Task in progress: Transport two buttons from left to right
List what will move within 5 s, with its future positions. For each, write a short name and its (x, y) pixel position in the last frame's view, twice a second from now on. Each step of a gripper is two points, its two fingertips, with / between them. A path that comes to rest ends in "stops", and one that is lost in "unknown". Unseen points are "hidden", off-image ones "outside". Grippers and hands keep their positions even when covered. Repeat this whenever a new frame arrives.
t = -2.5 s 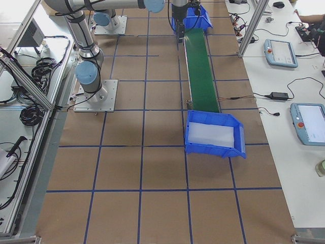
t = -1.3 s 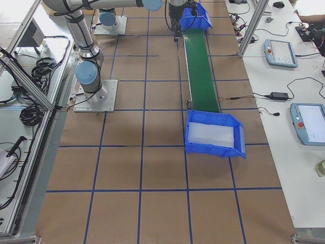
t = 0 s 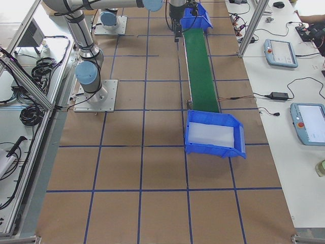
yellow-capped push button: hidden hidden hidden hidden hidden hidden hidden hidden (195, 22) (194, 26) (194, 30)
robot's left gripper: (190, 10)/(191, 14) (189, 14)/(189, 18) (189, 17)/(189, 21) (189, 18)/(189, 23) (188, 20)/(188, 23) (189, 15)/(189, 18) (187, 4)/(187, 6) (189, 8)/(189, 11) (193, 19)/(192, 22) (191, 25)/(191, 28) (192, 23)/(192, 28)

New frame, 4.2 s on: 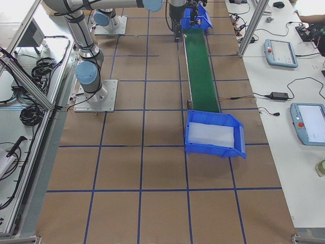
yellow-capped push button: (195, 22) (194, 29) (194, 31) (194, 32) (194, 34) (194, 35) (194, 36) (194, 37) (195, 39) stops
robot's left gripper: (192, 22)/(192, 25) (191, 26)/(191, 29) (193, 20)/(192, 26) (194, 8)/(195, 14) (191, 2)/(192, 8) (189, 1)/(189, 7) (187, 2)/(186, 7) (190, 3)/(187, 8) (194, 7)/(188, 11) (198, 9)/(190, 13) (199, 12)/(190, 15)

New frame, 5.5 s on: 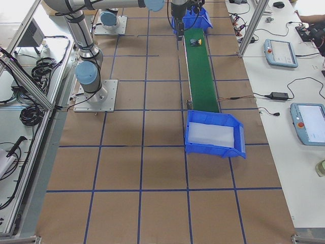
yellow-capped push button: (196, 42) (196, 43) (196, 44) (196, 46) (196, 47) (197, 49) (197, 50) (197, 51) (197, 53) (197, 54) (198, 55)
robot's right gripper: (177, 31)/(179, 41) (177, 31)/(179, 41) (181, 33)/(182, 42) (185, 33)/(186, 43) (193, 36)/(194, 46) (196, 41)/(197, 51) (197, 45)/(197, 54) (196, 44)/(195, 54) (195, 45)/(194, 54) (196, 48)/(195, 57) (198, 50)/(197, 59)

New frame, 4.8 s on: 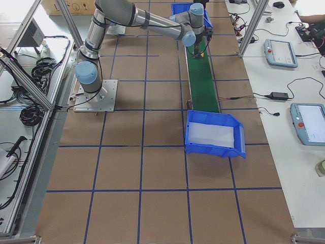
yellow-capped push button: (198, 55) (198, 56) (200, 62) (202, 70) (205, 77) (203, 97) (203, 110) (205, 118) (207, 124) (206, 129) (205, 131)
robot's left gripper: (200, 16)/(192, 19) (199, 17)/(194, 19) (199, 16)/(196, 18) (200, 11)/(196, 13) (200, 10)/(193, 13) (200, 13)/(191, 16) (200, 14)/(191, 17) stops
robot's right gripper: (197, 49)/(196, 58) (198, 52)/(197, 59) (198, 55)/(198, 59) (203, 57)/(204, 61) (204, 72)/(206, 77) (203, 94)/(204, 100) (202, 109)/(202, 115) (207, 116)/(208, 123) (207, 122)/(207, 128) (207, 127)/(207, 133) (206, 129)/(206, 136)

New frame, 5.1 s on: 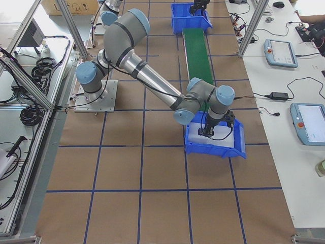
robot's left gripper: (201, 16)/(192, 19) (199, 17)/(194, 19) (200, 16)/(195, 18) (200, 13)/(195, 15) (200, 14)/(192, 17) (200, 16)/(191, 19) (199, 17)/(191, 19) (197, 18)/(193, 20) (198, 17)/(194, 19) (199, 12)/(194, 14) (198, 4)/(193, 6)
robot's right gripper: (206, 130)/(206, 136) (205, 130)/(205, 136) (204, 132)/(204, 138) (204, 132)/(204, 139) (204, 131)/(204, 139) (209, 129)/(209, 138) (220, 109)/(222, 119) (216, 74)/(221, 87) (211, 46)/(217, 57) (196, 38)/(202, 48) (180, 42)/(185, 51)

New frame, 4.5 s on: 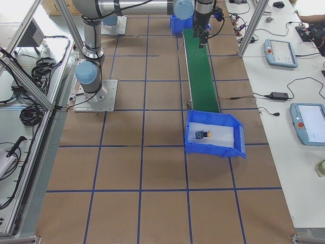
red-capped push button: hidden hidden hidden hidden hidden (196, 33) (196, 34) (196, 35) (196, 37) stops
robot's left gripper: (199, 12)/(194, 14) (198, 4)/(192, 6) (197, 3)/(192, 5) (198, 10)/(192, 12) (199, 23)/(193, 25) (197, 29)/(192, 31) (199, 23)/(191, 28) (197, 7)/(189, 13) outside/(179, 2) outside outside/(167, 0)
robot's right gripper: (195, 38)/(201, 48) (180, 42)/(184, 52) (180, 38)/(185, 48) (182, 36)/(187, 45) stops

